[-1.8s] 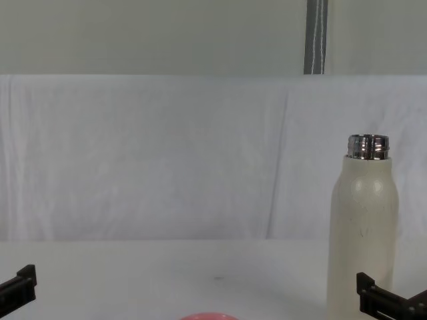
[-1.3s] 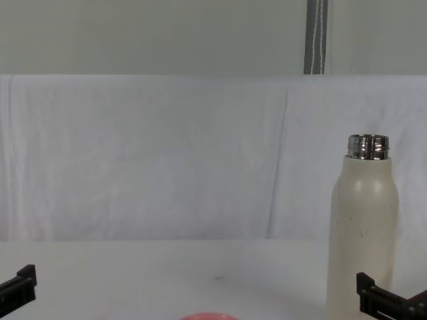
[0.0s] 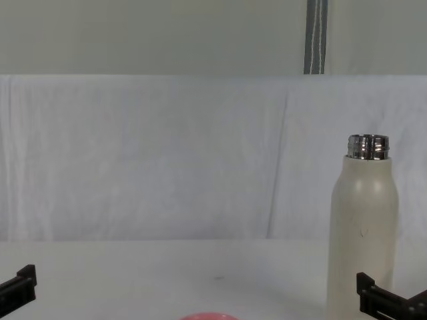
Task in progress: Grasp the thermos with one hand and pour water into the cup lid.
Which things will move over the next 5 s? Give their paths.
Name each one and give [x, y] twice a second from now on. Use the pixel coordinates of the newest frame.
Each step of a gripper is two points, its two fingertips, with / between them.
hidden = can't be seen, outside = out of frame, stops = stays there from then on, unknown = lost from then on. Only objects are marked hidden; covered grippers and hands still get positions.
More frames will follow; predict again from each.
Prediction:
robot's right gripper: [358, 273]/outside [358, 273]/outside [358, 273]/outside [366, 266]/outside [361, 255]/[422, 253] [352, 257]/[410, 252] [348, 257]/[403, 256] [340, 255]/[393, 255] [335, 249]/[387, 247] [328, 250]/[379, 246] [322, 250]/[373, 245]

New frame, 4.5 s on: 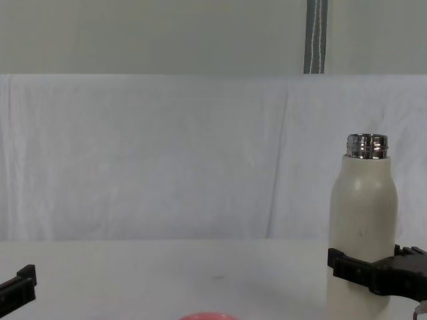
cream thermos with steel neck: [362, 240] [360, 239] [360, 239] [360, 239] [360, 239] [361, 233] [365, 219] [371, 205] [372, 196] [363, 214] [350, 232]
robot's right gripper: [328, 250]/[379, 246] [322, 250]/[373, 245] [320, 250]/[371, 246] [322, 250]/[370, 246] [322, 250]/[370, 246] [321, 246]/[369, 242] [327, 230]/[376, 221] [333, 224]/[383, 199] [341, 221]/[392, 184] [337, 249]/[384, 196] [333, 263]/[373, 203]

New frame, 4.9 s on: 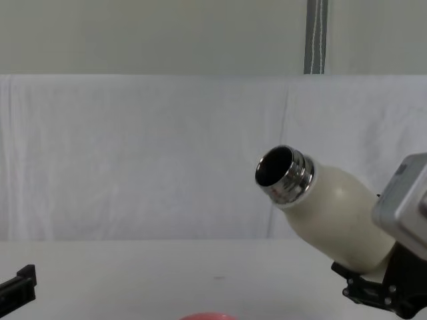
cream thermos with steel neck: [350, 230] [349, 241] [344, 253] [337, 256] [332, 258] [327, 259] [321, 260] [320, 260] [321, 258] [322, 257] [324, 255]
robot's right gripper: [333, 261]/[374, 201] [334, 270]/[373, 209] [334, 281]/[365, 215] [332, 283]/[355, 216] [330, 281]/[350, 213] [324, 281]/[342, 213] [316, 281]/[334, 213] [315, 280]/[332, 212] [316, 279]/[333, 212] [317, 279]/[334, 211] [319, 276]/[335, 209]

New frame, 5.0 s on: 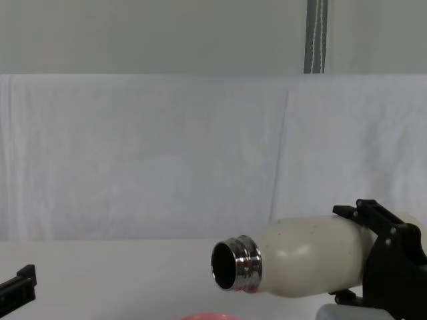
robot's right gripper: [319, 276]/[335, 209] [320, 276]/[335, 209] [320, 277]/[335, 210] [320, 279]/[334, 212] [320, 280]/[334, 213] [319, 282]/[333, 215] [320, 282]/[334, 215] [320, 283]/[334, 216] [320, 282]/[333, 215] [318, 282]/[332, 215] [316, 285]/[331, 217]

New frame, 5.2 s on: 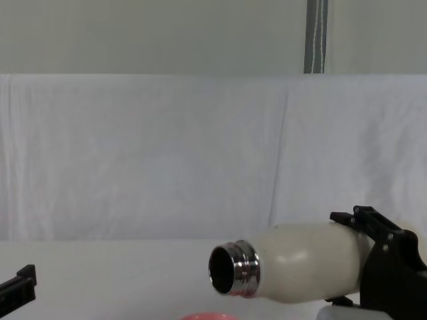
cream thermos with steel neck: [320, 261] [331, 237] [347, 210] [371, 200] [383, 201] [389, 205] [388, 209] [386, 209] [384, 211] [382, 217] [380, 222]
robot's right gripper: [316, 283]/[332, 215] [315, 265]/[345, 200] [324, 242]/[369, 191] [336, 225]/[387, 196] [347, 218]/[398, 203] [347, 221]/[396, 210] [347, 223]/[396, 214] [344, 223]/[393, 215] [342, 223]/[390, 219] [341, 237]/[390, 228] [342, 242]/[390, 235]

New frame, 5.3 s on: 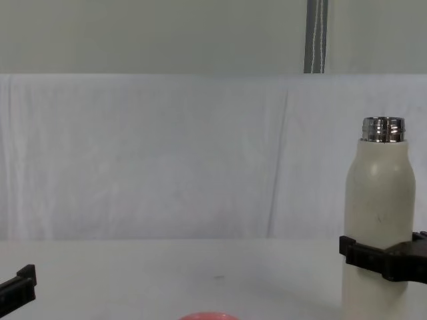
cream thermos with steel neck: [378, 225] [378, 225] [378, 225] [371, 227] [368, 230] [366, 234] stops
robot's right gripper: [340, 237]/[388, 232] [341, 233]/[388, 231] [339, 234]/[386, 232] [333, 235]/[379, 233] [330, 240]/[376, 237] [330, 242]/[376, 239] [330, 242]/[376, 239] [329, 241]/[378, 238] [329, 241]/[378, 238] [329, 241]/[378, 238] [329, 245]/[378, 243]

